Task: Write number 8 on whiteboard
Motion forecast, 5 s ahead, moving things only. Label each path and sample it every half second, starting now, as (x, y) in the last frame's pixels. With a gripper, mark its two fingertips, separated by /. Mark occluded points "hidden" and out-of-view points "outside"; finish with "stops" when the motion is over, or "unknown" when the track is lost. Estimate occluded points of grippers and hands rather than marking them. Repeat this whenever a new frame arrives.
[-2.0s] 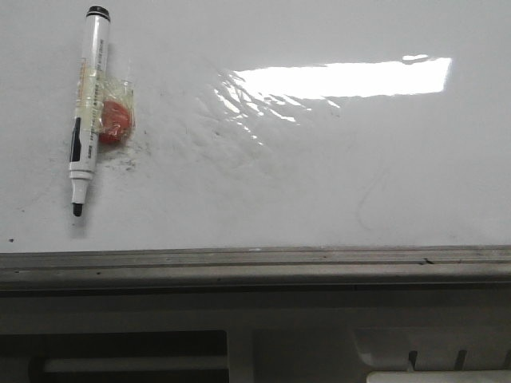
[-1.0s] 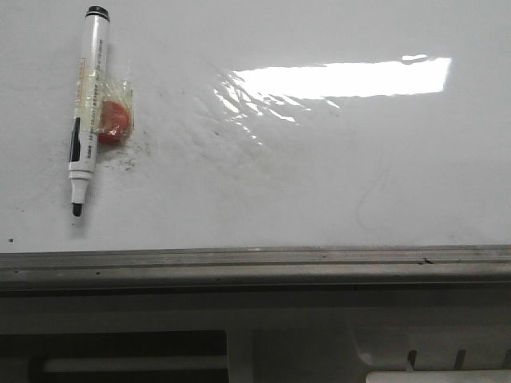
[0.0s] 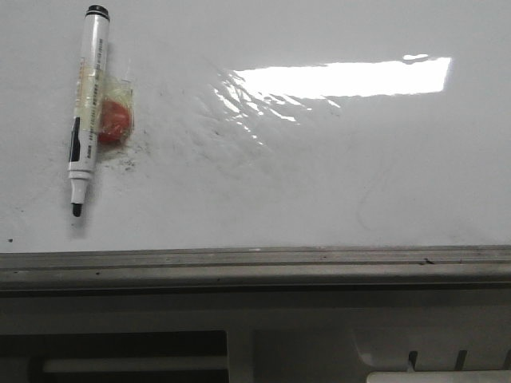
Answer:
white marker with taped red magnet: (89, 110) (89, 110) (89, 110) (89, 110) (89, 110) (114, 106) (175, 96) (220, 100) (224, 119) (230, 119) (245, 86)
left gripper: outside outside outside outside outside (124, 158)/(101, 141) (170, 159)/(150, 136) (202, 168)/(184, 136) (199, 187)/(183, 152) (174, 159)/(158, 124) (45, 50)/(20, 24)
right gripper: outside outside outside outside outside outside (457, 91)/(503, 94) (314, 51)/(367, 53) (205, 87)/(266, 82) (210, 104)/(251, 95) (225, 85)/(265, 79)

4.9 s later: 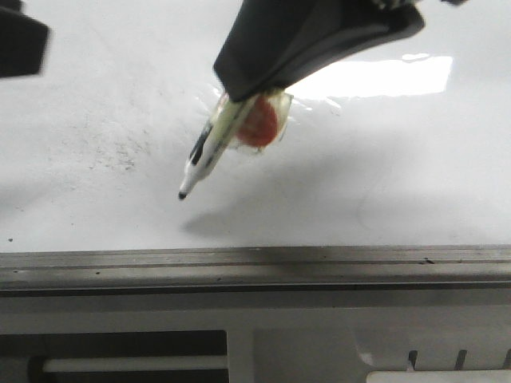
white marker with taped red magnet: (243, 101) (252, 29) (304, 12) (299, 3) (282, 0) (249, 64) (191, 94) (128, 112) (81, 121) (87, 113) (88, 112)
left gripper: (45, 50)/(20, 24) outside outside outside outside (212, 132)/(178, 99) (178, 140)/(137, 92) (136, 150)/(85, 83) (107, 152)/(50, 66) (121, 137)/(61, 47) (92, 68)/(42, 82)
right gripper: (225, 85)/(265, 79) outside outside outside outside (228, 56)/(271, 49) (208, 56)/(269, 54) (184, 57)/(265, 61) (164, 57)/(262, 65) (166, 59)/(263, 67) (226, 21)/(263, 26)

